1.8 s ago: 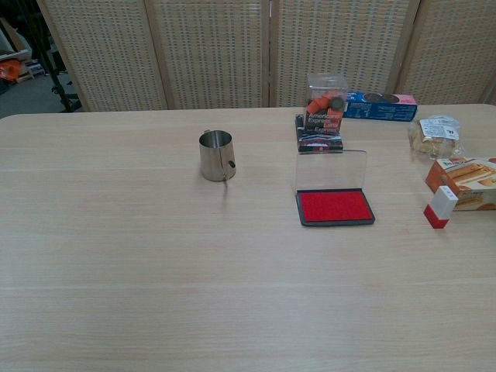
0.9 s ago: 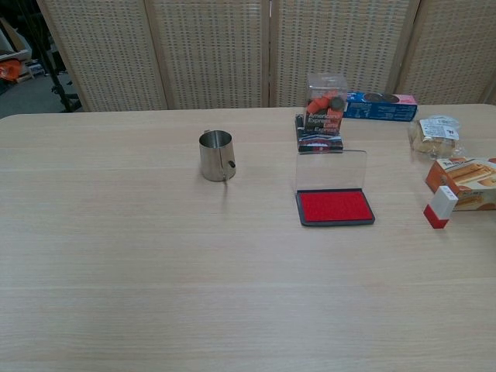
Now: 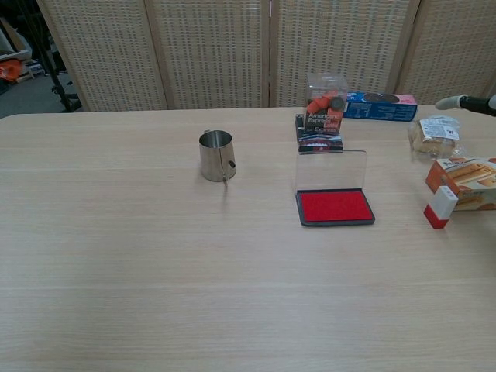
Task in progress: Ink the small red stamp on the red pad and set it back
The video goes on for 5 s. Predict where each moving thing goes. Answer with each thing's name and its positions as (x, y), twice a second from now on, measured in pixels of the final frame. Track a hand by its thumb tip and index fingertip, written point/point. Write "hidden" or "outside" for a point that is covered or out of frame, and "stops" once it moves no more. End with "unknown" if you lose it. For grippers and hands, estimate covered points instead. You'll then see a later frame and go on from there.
small red and white stamp: (440, 207) (440, 207) (440, 207) (436, 206) (426, 203) (420, 202) stops
right robot hand: (494, 168)/(436, 105) (479, 188)/(423, 124) (463, 198)/(410, 134) (450, 200)/(398, 137) (432, 197)/(386, 135) (423, 200)/(379, 137) (431, 205)/(398, 159) (434, 202)/(418, 174) (433, 199)/(423, 178) (431, 197)/(425, 183) (430, 197)/(426, 188)

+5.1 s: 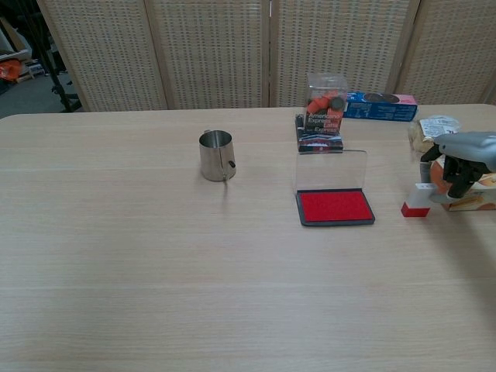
small red and white stamp: (419, 201) (418, 199) (401, 184) (360, 178) (330, 181) (326, 194) (328, 194) (329, 197) (328, 198) (332, 178) (397, 179)
right robot hand: (429, 198)/(426, 188) (427, 198)/(425, 189) (412, 183)/(410, 172) (369, 177)/(367, 165) (336, 178)/(336, 167) (332, 191)/(331, 180) (334, 191)/(334, 181) (336, 196)/(335, 186) (335, 199)/(334, 188) (339, 177)/(339, 165) (407, 177)/(405, 165)

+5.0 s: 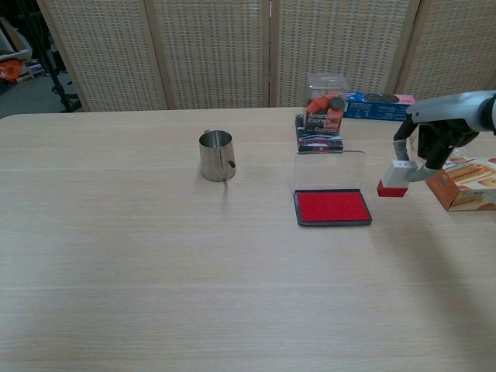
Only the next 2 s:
small red and white stamp: (397, 179) (408, 205) (410, 211) (413, 215) (414, 219)
right robot hand: (407, 177)/(405, 165) (417, 203)/(415, 191) (420, 209)/(418, 197) (423, 214)/(421, 202) (428, 223)/(420, 204)

